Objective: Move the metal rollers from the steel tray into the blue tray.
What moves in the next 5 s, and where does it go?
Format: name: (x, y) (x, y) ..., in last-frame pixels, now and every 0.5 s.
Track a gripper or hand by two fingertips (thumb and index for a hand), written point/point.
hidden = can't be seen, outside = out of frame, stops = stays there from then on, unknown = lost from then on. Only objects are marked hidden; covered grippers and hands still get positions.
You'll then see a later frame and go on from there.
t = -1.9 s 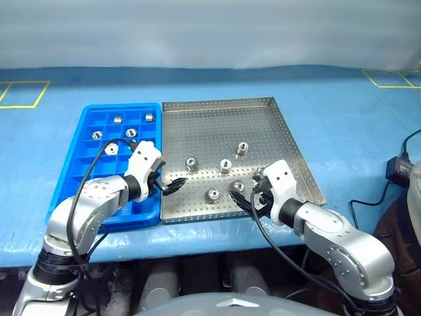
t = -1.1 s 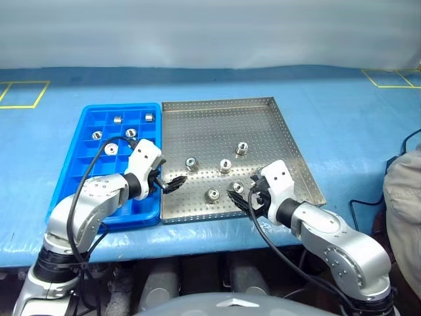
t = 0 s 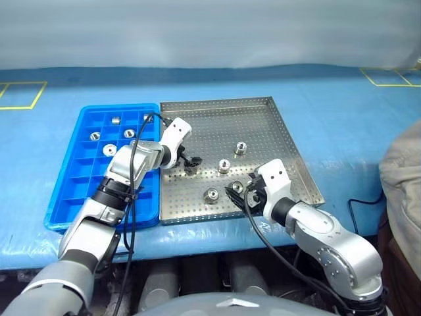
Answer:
metal roller: (191, 165) (186, 165) hidden hidden hidden (84, 167) (81, 171) hidden hidden hidden hidden
metal roller: (241, 148) (239, 147) (245, 149) (251, 150) (250, 150) (244, 148) (238, 147) (240, 147) (244, 148) (249, 149) (246, 149)
metal roller: (261, 173) (259, 172) (264, 174) (269, 176) (269, 176) (263, 173) (259, 171) (260, 172) (264, 173) stops
left gripper: (182, 149)/(201, 160) (182, 160)/(192, 167) (136, 158)/(148, 162) (90, 157)/(105, 158) (78, 152)/(107, 151) (165, 125)/(190, 134) (208, 150)/(228, 160) (189, 163)/(208, 171) (148, 167)/(169, 171) (107, 172)/(130, 171) (131, 170)/(158, 174)
right gripper: (225, 187)/(249, 174) (226, 186)/(251, 173) (209, 187)/(232, 170) (193, 188)/(214, 166) (192, 190)/(213, 168) (209, 192)/(232, 173) (215, 193)/(239, 177) (207, 194)/(229, 175) (192, 194)/(213, 172) (178, 195)/(196, 169) (192, 196)/(212, 174)

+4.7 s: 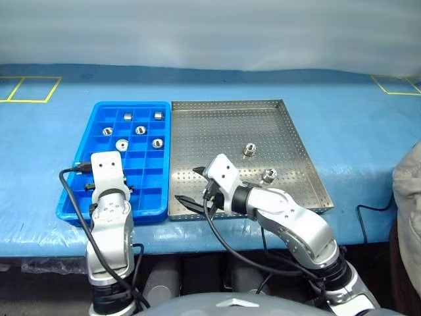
metal roller: hidden hidden (78, 173) (73, 176) (75, 175) (93, 164) (104, 159) (103, 159) (95, 163) (93, 165) (97, 162)
metal roller: hidden hidden (97, 189) (91, 194) (93, 192) hidden (118, 176) (117, 177) (111, 181) (109, 182) (113, 180)
metal roller: hidden hidden (209, 194) (204, 188) (193, 163) hidden hidden hidden (81, 206) (80, 209) (85, 205)
metal roller: (250, 149) (243, 148) (236, 147) (232, 146) (234, 146) (251, 149) (259, 152) (258, 152) (250, 150) (250, 149) (220, 142)
metal roller: (269, 175) (262, 173) (256, 171) (253, 169) (254, 170) (270, 176) (278, 179) (279, 179) hidden hidden hidden
metal roller: hidden hidden (232, 186) (229, 186) (230, 186) hidden hidden hidden (245, 190) (243, 190) hidden
left gripper: (96, 177)/(126, 176) (154, 165)/(180, 173) (201, 161)/(222, 176) (198, 181)/(216, 194) (186, 160)/(200, 169) (113, 163)/(130, 163) (83, 192)/(105, 189) (80, 189)/(119, 182) (150, 161)/(186, 166) (204, 184)/(228, 205) (175, 178)/(205, 191)
right gripper: (174, 196)/(193, 169) (203, 197)/(225, 177) (227, 197)/(252, 183) (228, 196)/(254, 182) (218, 190)/(243, 174) (189, 192)/(207, 168) (172, 202)/(186, 173) (185, 188)/(204, 164) (224, 147)/(254, 138) (240, 149)/(263, 145) (212, 146)/(231, 140)
human hand: outside outside outside outside outside outside outside outside outside (380, 186)/(372, 181) (382, 205)/(375, 198)

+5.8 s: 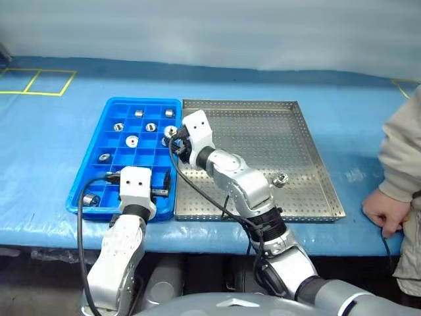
metal roller: (105, 158) (113, 154) (123, 149) (128, 147) (118, 150) (95, 162) (86, 167) (94, 162) (109, 154) (118, 150) (106, 156)
metal roller: (119, 176) (128, 172) (135, 169) (139, 167) (130, 170) (110, 181) (103, 185) (109, 181) (123, 174) (133, 170) (121, 175)
metal roller: (91, 200) (98, 195) hidden hidden (103, 191) (83, 206) (75, 212) (82, 206) (95, 196) (103, 190) (91, 198)
metal roller: (171, 132) (166, 143) (165, 143) (167, 150) (156, 152) (136, 159) (128, 162) (134, 159) (147, 154) (156, 152) (144, 155)
metal roller: (280, 180) (288, 184) (296, 189) (302, 192) hidden (264, 172) (262, 171) (222, 151) (182, 150) (177, 169) hidden
metal roller: hidden (261, 194) (266, 198) (270, 200) (262, 198) (246, 191) (239, 188) hidden hidden hidden (249, 192)
left gripper: (129, 167)/(168, 169) (119, 174)/(161, 173) (113, 177)/(155, 175) (118, 174)/(160, 173) (149, 166)/(187, 174) (191, 181)/(219, 200) (206, 186)/(229, 208) (170, 173)/(202, 186) (142, 173)/(180, 180) (141, 183)/(181, 190) (171, 174)/(202, 187)
right gripper: (167, 140)/(179, 130) (163, 150)/(174, 140) (162, 149)/(173, 140) (169, 146)/(186, 135) (205, 138)/(226, 129) (238, 160)/(262, 156) (253, 170)/(272, 167) (214, 154)/(228, 146) (174, 154)/(186, 141) (163, 169)/(179, 153) (195, 158)/(215, 145)
human hand: (385, 236)/(381, 224) (394, 246)/(390, 234) (404, 260)/(400, 247) (409, 267)/(405, 254) (402, 257)/(398, 245) (380, 230)/(375, 219) (371, 218)/(365, 208) (378, 226)/(373, 215) (391, 241)/(387, 229) (400, 252)/(396, 240) (343, 105)/(341, 114)

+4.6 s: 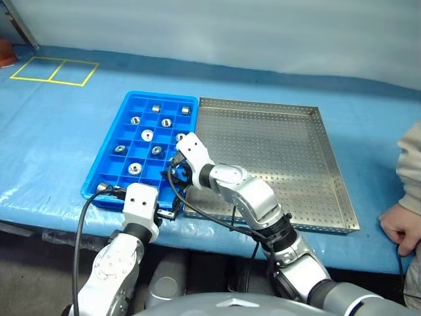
metal roller: (120, 149) (102, 158) (91, 163) (91, 163) (91, 163) (94, 162) (95, 161) (99, 159) (118, 150) (142, 141) (144, 140)
metal roller: (135, 169) (117, 176) (109, 181) (109, 181) (109, 181) (111, 180) (112, 180) (116, 178) (132, 169) (153, 161) (155, 161)
metal roller: (105, 189) (88, 201) (80, 207) (80, 207) (80, 207) (81, 206) (83, 205) (86, 202) (103, 189) (123, 177) hidden
metal roller: (157, 151) (141, 156) (132, 159) (132, 159) (132, 159) (133, 159) (135, 158) (138, 157) (155, 151) hidden hidden
metal roller: (176, 173) hidden (151, 182) (152, 180) (152, 179) (154, 178) (155, 178) (155, 178) hidden hidden hidden
metal roller: hidden (249, 192) (243, 188) (239, 177) (233, 163) (234, 158) (233, 158) (222, 156) (168, 155) (160, 171) (165, 176)
left gripper: (141, 184)/(181, 192) (179, 171)/(207, 186) (189, 174)/(215, 191) (190, 173)/(216, 191) (190, 174)/(216, 191) (188, 174)/(215, 190) (185, 175)/(212, 190) (170, 175)/(201, 187) (120, 186)/(161, 186) (117, 187)/(158, 187) (128, 177)/(165, 180)
right gripper: (160, 172)/(178, 155) (203, 154)/(224, 142) (224, 183)/(247, 171) (226, 184)/(248, 172) (225, 184)/(247, 172) (223, 161)/(246, 151) (222, 156)/(243, 149) (215, 160)/(229, 152) (164, 162)/(176, 152) (158, 174)/(171, 163) (169, 169)/(185, 157)
human hand: (401, 254)/(398, 242) (328, 68)/(327, 82) (222, 175)/(214, 175) (256, 167)/(248, 171) (290, 157)/(281, 155) (351, 171)/(329, 153) (354, 179)/(326, 155) (357, 183)/(330, 157) (378, 200)/(350, 170) (403, 225)/(376, 191) (405, 229)/(379, 193)

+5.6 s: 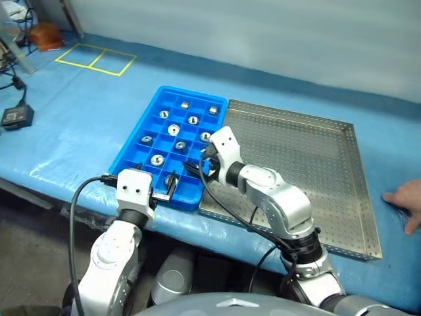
metal roller: (147, 140) (106, 155) stops
metal roller: (157, 160) (119, 175) (118, 176) (118, 176) (118, 176) (145, 154) (201, 130) (242, 149) (267, 160) stops
metal roller: (181, 146) (144, 155) (143, 155) (171, 145) (215, 155) (206, 159) (203, 162) (202, 162) (200, 163) (202, 165) (203, 166)
metal roller: (195, 171) (162, 176) (161, 176) (161, 176) (161, 176) hidden hidden hidden hidden hidden (162, 176)
left gripper: (141, 164)/(174, 171) (153, 161)/(185, 169) (156, 161)/(187, 170) (158, 161)/(189, 171) (158, 162)/(190, 171) (159, 162)/(190, 171) (159, 162)/(190, 171) (160, 162)/(191, 171) (160, 163)/(191, 172) (155, 166)/(187, 174) (151, 169)/(184, 175)
right gripper: (183, 163)/(201, 149) (201, 162)/(221, 151) (201, 162)/(222, 151) (202, 162)/(222, 151) (202, 162)/(223, 151) (203, 163)/(223, 151) (203, 163)/(224, 151) (203, 163)/(224, 151) (200, 161)/(221, 151) (196, 162)/(215, 154) (193, 163)/(210, 157)
human hand: (408, 233)/(383, 196) (219, 113)/(218, 105) (143, 162)/(137, 152) (176, 151)/(166, 142) (183, 163)/(174, 161) (146, 159)/(141, 153) (213, 132)/(212, 120) (290, 143)/(286, 127) (333, 153)/(328, 134) (334, 156)/(329, 135) (334, 159)/(330, 136)

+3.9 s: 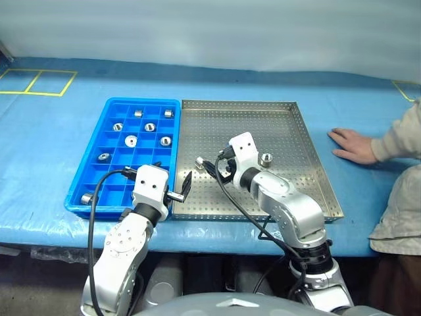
metal roller: (104, 157) (105, 156) (107, 156) (120, 150) (137, 144) (157, 137) (157, 137) (133, 146) (99, 161) stops
metal roller: (266, 160) (267, 161) (268, 161) (281, 167) (298, 175) (317, 185) (316, 185) (295, 173) (270, 163) (261, 162) (249, 142)
metal roller: (89, 199) (90, 198) (91, 197) (104, 190) (120, 180) (136, 171) (136, 171) hidden (84, 204) stops
metal roller: (200, 163) (202, 164) (203, 166) (190, 154) (173, 140) (189, 145) (189, 147) (168, 152) (139, 161) stops
metal roller: hidden hidden (162, 176) (173, 175) (187, 172) (202, 170) (202, 170) (192, 171) hidden hidden hidden
metal roller: hidden hidden hidden hidden (164, 184) (178, 180) (178, 180) (158, 187) (134, 197) stops
left gripper: (160, 162)/(191, 171) (156, 165)/(187, 173) (151, 169)/(184, 175) (133, 174)/(169, 176) (111, 181)/(151, 177) (116, 174)/(154, 174) (125, 168)/(161, 170) (153, 161)/(185, 169) (172, 159)/(202, 171) (171, 159)/(201, 170) (151, 163)/(185, 168)
right gripper: (201, 161)/(222, 150) (197, 162)/(216, 153) (193, 163)/(211, 156) (182, 155)/(197, 147) (168, 146)/(180, 136) (179, 144)/(196, 135) (183, 144)/(199, 132) (235, 136)/(259, 131) (255, 150)/(282, 147) (251, 160)/(270, 157) (241, 145)/(257, 138)
human hand: (333, 152)/(328, 134) (333, 155)/(329, 135) (334, 159)/(330, 136) (351, 169)/(348, 146) (372, 182)/(370, 158) (395, 201)/(397, 174) (394, 199)/(395, 174) (364, 177)/(363, 153) (324, 151)/(319, 130) stops

